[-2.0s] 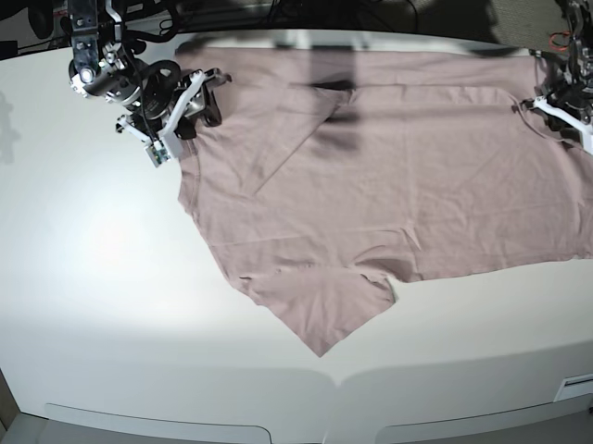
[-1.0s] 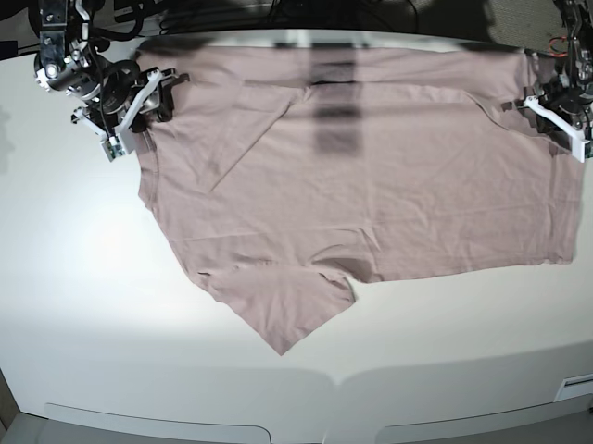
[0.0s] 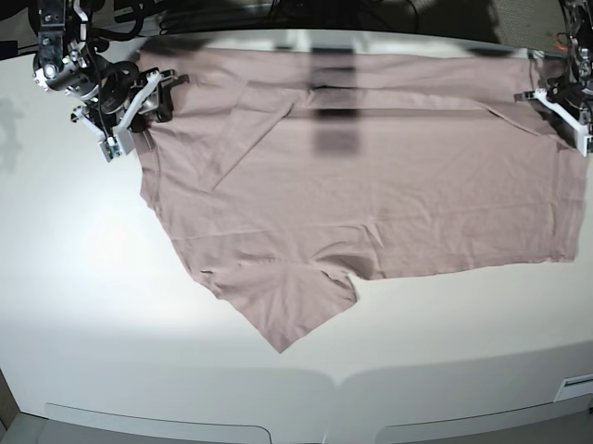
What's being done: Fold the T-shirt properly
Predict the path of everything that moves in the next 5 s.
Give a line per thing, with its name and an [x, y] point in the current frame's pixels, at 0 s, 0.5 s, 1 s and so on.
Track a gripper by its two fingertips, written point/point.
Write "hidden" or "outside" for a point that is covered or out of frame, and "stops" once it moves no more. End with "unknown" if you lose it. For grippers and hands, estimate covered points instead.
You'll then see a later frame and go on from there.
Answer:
robot's left gripper: [559, 122]/[549, 122] [569, 165]/[559, 164] [586, 255]/[577, 256] [585, 252]/[576, 254] outside/[568, 275] outside/[566, 281] outside/[578, 279] [567, 249]/[540, 257] stops
robot's right gripper: [169, 103]/[149, 114] [183, 121]/[162, 133] [201, 140]/[177, 156] [202, 140]/[178, 157] [202, 140]/[177, 157] [205, 144]/[180, 161] [205, 149]/[181, 166] [206, 148]/[181, 165] [204, 167]/[180, 184] stops

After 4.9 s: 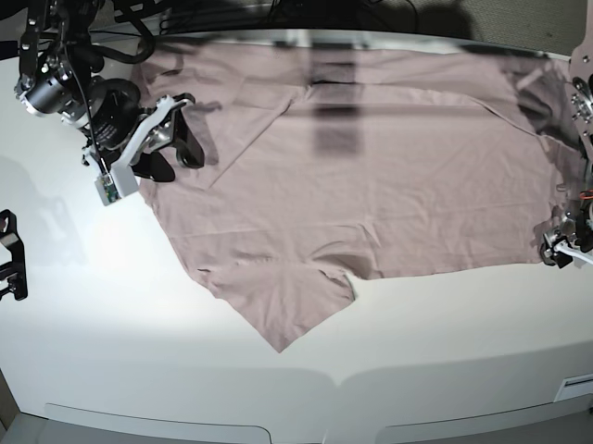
robot's left gripper: [565, 248]/[540, 260] [555, 260]/[550, 263] [560, 259]/[554, 262] [545, 252]/[538, 255] [552, 249]/[551, 250] [555, 260]/[554, 260] [551, 275]/[550, 276] stops
robot's right gripper: [204, 165]/[180, 182] [204, 165]/[180, 182] [204, 164]/[180, 181] [204, 163]/[180, 180] [204, 162]/[180, 179] [192, 210]/[168, 225] [211, 233]/[188, 246] [198, 257]/[171, 267] [218, 256]/[191, 265] [215, 243]/[193, 250] [204, 246]/[203, 247]

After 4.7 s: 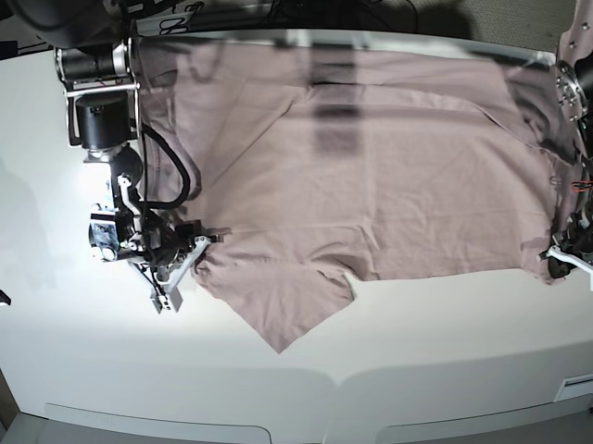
dusty pink T-shirt: [355, 172] [354, 172] [340, 190] [325, 216] [323, 223] [323, 221] [326, 216] [328, 199] [330, 196] [333, 188] [333, 179]
robot's left gripper: [547, 276]/[546, 276] [546, 275]/[545, 275] [526, 296]/[526, 296] [531, 318]/[530, 318] [538, 314]/[537, 314] [536, 309]/[535, 309] [548, 295]/[548, 295] [550, 277]/[549, 277] [564, 278]/[564, 278] [575, 263]/[574, 263] [575, 252]/[574, 252]
robot's right gripper: [207, 246]/[203, 247] [195, 249]/[194, 250] [176, 280]/[175, 281] [160, 318]/[159, 318] [170, 309]/[169, 310] [165, 314]/[164, 315] [155, 308]/[154, 308] [132, 284]/[130, 284] [130, 274]/[128, 275] [141, 270]/[140, 271] [129, 246]/[127, 246]

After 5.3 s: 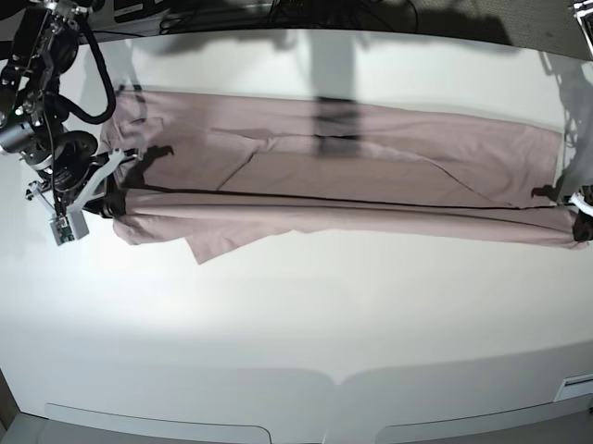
dusty pink T-shirt: [329, 173] [328, 169] [328, 166] [327, 162] [325, 159] [324, 157] [322, 156] [320, 153] [317, 148] [316, 146] [296, 139]
robot's left gripper: [572, 236]/[571, 236] [572, 223]/[571, 223] [576, 236]/[575, 236] [576, 234]/[575, 234] [573, 216]/[572, 216] [573, 214]/[572, 214] [568, 184]/[567, 183] [564, 168]/[563, 168] [566, 166]/[565, 166] [571, 158]/[556, 153] [583, 168]/[567, 164]
robot's right gripper: [117, 221]/[115, 221] [126, 191]/[124, 192] [123, 202]/[121, 203] [130, 170]/[128, 171] [127, 171]/[125, 172] [124, 169]/[123, 170] [144, 136]/[142, 136] [147, 110]/[145, 111] [144, 99]/[143, 100] [146, 96]/[134, 101] [103, 105]/[79, 108]

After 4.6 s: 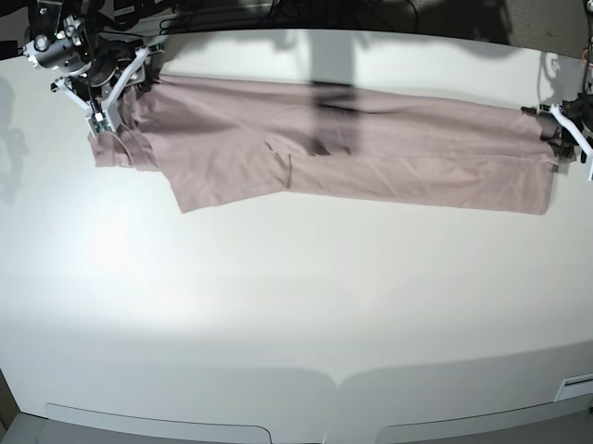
dusty pink T-shirt: [316, 146] [291, 138] [291, 138] [291, 138] [290, 143] [287, 166] [305, 175] [328, 179] [346, 182] stops
robot's left gripper: [573, 158]/[556, 153] [582, 175]/[566, 172] [563, 214]/[546, 210] [500, 146]/[484, 144] [452, 129]/[437, 126] [454, 146]/[441, 143] [481, 163]/[469, 162] [511, 164]/[498, 163] [515, 165]/[503, 165] stops
robot's right gripper: [143, 92]/[123, 100] [106, 113]/[82, 116] [129, 148]/[104, 152] [158, 155]/[134, 162] [157, 145]/[133, 152] [168, 157]/[148, 160] [249, 157]/[228, 167] [263, 155]/[242, 165] [216, 163]/[195, 168] [215, 173]/[195, 180] [205, 200]/[184, 208]

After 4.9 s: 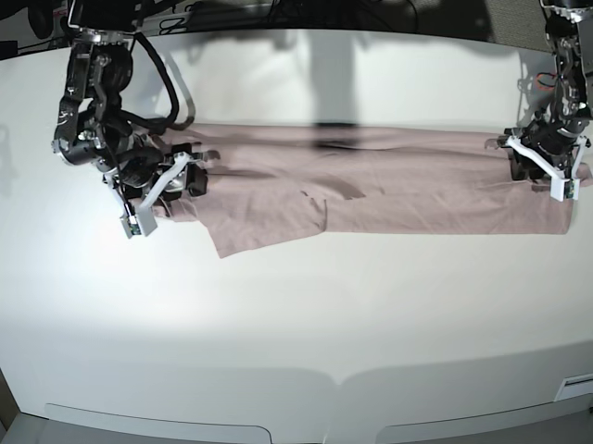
robot's left gripper: [518, 166]/[504, 165] [520, 170]/[505, 168] [539, 211]/[501, 201] [581, 237]/[544, 235] outside/[588, 236] [580, 188]/[553, 191] [580, 187]/[555, 190] [551, 177]/[527, 181] [544, 175]/[522, 180] [542, 175]/[527, 178] [533, 189]/[531, 190]
robot's right gripper: [205, 196]/[184, 204] [205, 196]/[183, 204] [206, 198]/[185, 206] [205, 240]/[180, 254] [210, 238]/[185, 252] stops

